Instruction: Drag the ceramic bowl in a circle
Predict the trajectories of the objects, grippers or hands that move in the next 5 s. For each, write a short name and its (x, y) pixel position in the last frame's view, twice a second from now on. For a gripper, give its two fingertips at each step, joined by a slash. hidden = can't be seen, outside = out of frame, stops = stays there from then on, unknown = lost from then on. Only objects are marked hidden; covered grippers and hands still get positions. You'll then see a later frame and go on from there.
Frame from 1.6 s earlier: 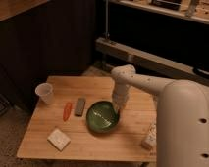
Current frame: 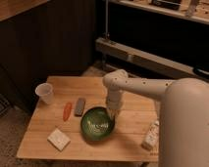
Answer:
green ceramic bowl: (98, 124) (98, 122) (99, 121) (100, 120) (100, 118) (101, 117) (103, 108) (106, 94) (108, 88) stops
robot's right gripper: (114, 119)/(113, 120) (118, 116)/(117, 116) (120, 113)/(119, 113) (121, 117)/(120, 117) (119, 118)/(118, 119) (117, 115)/(116, 116) (118, 99)/(117, 99) (122, 89)/(121, 89) (122, 85)/(121, 85) stops

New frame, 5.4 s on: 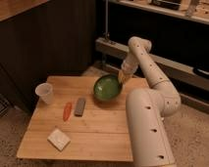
green ceramic bowl: (108, 88) (108, 88) (105, 93) (103, 98) (103, 102) (111, 105) (119, 107) (126, 109) (134, 111) (128, 113) (121, 116)
robot's right gripper: (123, 85)/(122, 85) (123, 85)/(122, 85) (122, 85)/(121, 85) (117, 91)/(116, 90) (118, 100)/(117, 100) (127, 99)/(126, 99) (135, 98)/(134, 98) (143, 101)/(142, 101) (151, 108)/(150, 108) (150, 115)/(149, 115) (140, 119)/(139, 119)

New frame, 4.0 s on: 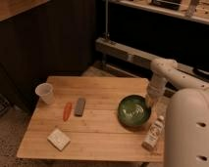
green ceramic bowl: (134, 111) (128, 113) (121, 116) (114, 118) (108, 121) (101, 123) (95, 126) (93, 124) (96, 115) (107, 113) (120, 113)
robot's right gripper: (151, 108)/(150, 108) (150, 115)/(149, 115) (140, 119)/(139, 119) (133, 123)/(132, 124) (124, 125)/(123, 126) (112, 123)/(111, 124) (107, 118)/(106, 119) (105, 114)/(105, 115) (110, 107)/(109, 108) (117, 105)/(116, 105) (135, 109)/(134, 110)

